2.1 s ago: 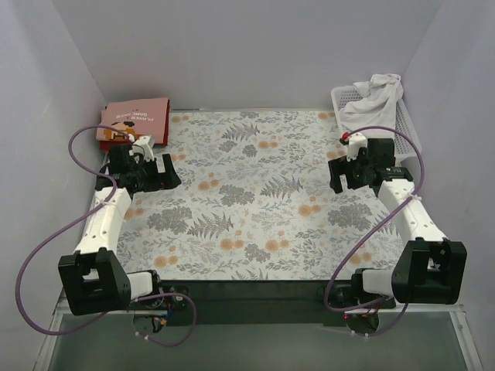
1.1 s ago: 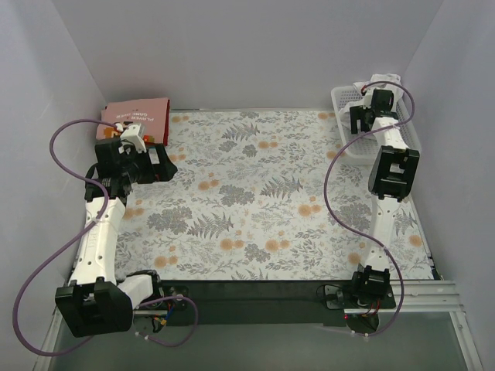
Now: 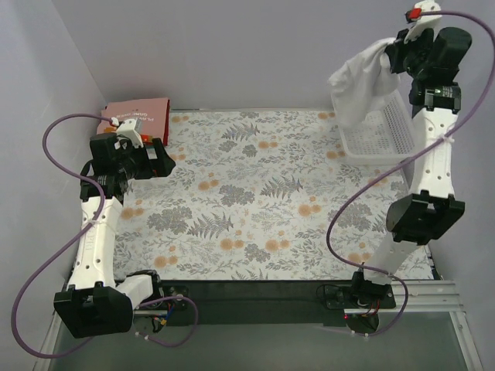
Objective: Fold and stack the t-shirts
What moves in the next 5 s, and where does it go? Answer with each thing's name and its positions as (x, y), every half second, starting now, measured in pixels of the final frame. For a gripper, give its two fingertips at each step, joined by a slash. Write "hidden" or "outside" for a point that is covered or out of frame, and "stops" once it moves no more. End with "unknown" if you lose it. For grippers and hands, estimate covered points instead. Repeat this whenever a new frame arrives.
white t-shirt: (362, 82) (309, 130) (259, 205) (259, 205) (259, 204) (261, 193) (256, 181) (265, 124) (265, 120) (251, 193) (251, 201)
robot's left gripper: (148, 164)/(175, 162) (151, 163)/(177, 160) (176, 176)/(196, 185) (228, 224)/(235, 245) (238, 239)/(241, 251) (208, 198)/(209, 199) (186, 177)/(187, 178) (182, 70)/(183, 70) (180, 88)/(181, 89) (169, 159)/(185, 172) (192, 212)/(198, 216)
robot's right gripper: (388, 47)/(388, 47) (318, 76)/(320, 74) (296, 175)/(311, 168) (300, 211)/(313, 205) (302, 212)/(303, 212) (317, 190)/(317, 190) (321, 177)/(321, 177) (347, 63)/(347, 63) (344, 102)/(344, 102) (281, 222)/(289, 200) (291, 215)/(293, 213)

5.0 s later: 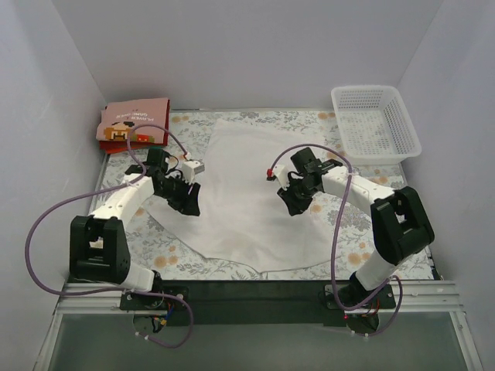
robot's left gripper: (193, 208)/(199, 213) (185, 215)/(189, 215) (185, 159)/(196, 160) (188, 213)/(198, 215) (187, 207)/(197, 209) (179, 193)/(190, 196) (172, 220)/(184, 223) (181, 138)/(198, 143) (191, 137)/(205, 138) (192, 137)/(207, 138) (195, 132)/(209, 133)
robot's right gripper: (290, 214)/(292, 211) (283, 234)/(283, 233) (262, 218)/(263, 216) (290, 206)/(291, 205) (299, 235)/(301, 233) (314, 201)/(316, 199) (316, 198)/(318, 196) (320, 162)/(325, 159) (315, 148)/(321, 147) stops

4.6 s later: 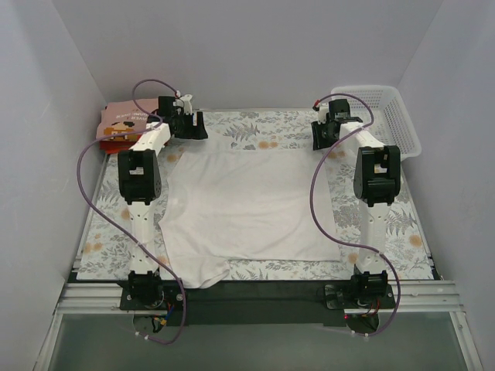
white t-shirt: (246, 207) (246, 207) (246, 206) (246, 205) (246, 208) (246, 213) (246, 217) stops
robot's left gripper: (193, 136)/(208, 137) (198, 131)/(211, 133) (206, 131)/(207, 131) (202, 122)/(203, 122) (195, 134)/(197, 135) (190, 157)/(191, 158) (186, 190)/(187, 191) (184, 199)/(189, 203) (199, 180)/(210, 188) (213, 187)/(221, 192) (214, 201)/(218, 205)
robot's right gripper: (315, 148)/(320, 147) (317, 149)/(317, 149) (316, 149)/(316, 149) (318, 140)/(318, 140) (319, 146)/(319, 146) (324, 158)/(324, 158) (323, 182)/(323, 182) (321, 187)/(330, 183) (318, 186)/(323, 183) (319, 190)/(322, 189) (320, 191)/(322, 190)

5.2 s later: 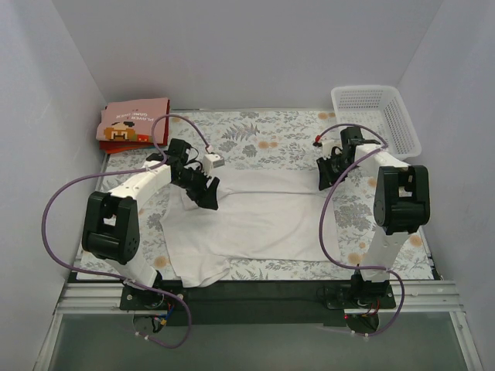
white t-shirt: (246, 220) (246, 220) (246, 220) (246, 220) (245, 215) (245, 191) (245, 190) (245, 190) (245, 190) (245, 190) (246, 194)
robot's left gripper: (211, 200)/(218, 208) (221, 186)/(227, 191) (219, 208)/(223, 212) (207, 190)/(214, 195) (190, 185)/(197, 186) (191, 165)/(203, 166) (183, 195)/(194, 205) (181, 231)/(189, 242) (177, 231)/(185, 244) (185, 235)/(189, 247) (185, 244)/(186, 245)
robot's right gripper: (320, 189)/(322, 188) (319, 187)/(321, 186) (320, 188)/(322, 187) (319, 187)/(320, 186) (317, 184)/(319, 183) (310, 164)/(320, 159) (322, 195)/(328, 188) (326, 226)/(331, 219) (329, 224)/(331, 221) stops

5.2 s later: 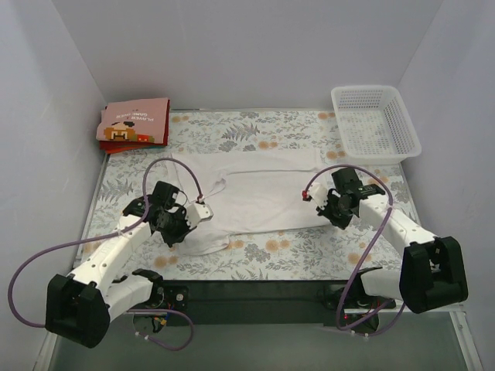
white t-shirt: (247, 196) (247, 187) (246, 182) (246, 181) (246, 181) (246, 180) (246, 181) (247, 184) (247, 189) stops
robot's left gripper: (182, 240)/(182, 241) (180, 200)/(181, 202) (184, 187)/(184, 188) (184, 183)/(185, 184) (183, 181)/(184, 182) (179, 174)/(186, 181) (167, 200)/(178, 205) (173, 210)/(174, 210) (166, 217)/(174, 220) (180, 202)/(187, 202) (182, 208)/(188, 206)
robot's right gripper: (334, 224)/(334, 224) (331, 195)/(331, 195) (327, 183)/(327, 183) (327, 176)/(327, 176) (326, 173)/(326, 173) (322, 178)/(328, 169) (324, 187)/(331, 179) (326, 193)/(326, 192) (328, 209)/(335, 203) (273, 183)/(275, 180) (232, 200)/(238, 196)

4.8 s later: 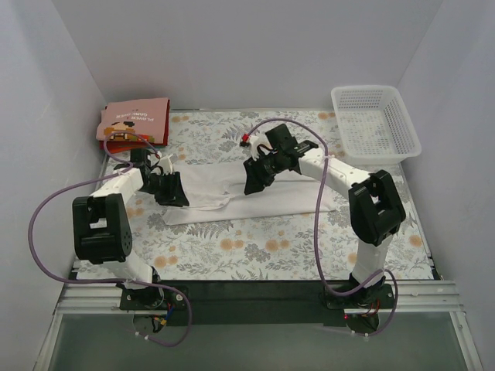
robot's left gripper: (183, 205)/(189, 204) (179, 209)/(187, 207) (179, 209)/(187, 207) (181, 207)/(187, 204) (181, 203)/(187, 201) (183, 200)/(184, 199) (187, 178)/(188, 178) (188, 168)/(192, 166) (214, 180)/(217, 179) (218, 173)/(222, 173) (207, 166)/(212, 166)
robot's right gripper: (245, 193)/(249, 188) (226, 204)/(233, 201) (222, 209)/(228, 208) (222, 209)/(225, 209) (223, 209)/(223, 209) (224, 207)/(224, 207) (230, 197)/(230, 197) (251, 186)/(251, 186) (289, 187)/(289, 187) (292, 197)/(292, 197) (294, 176)/(294, 176)

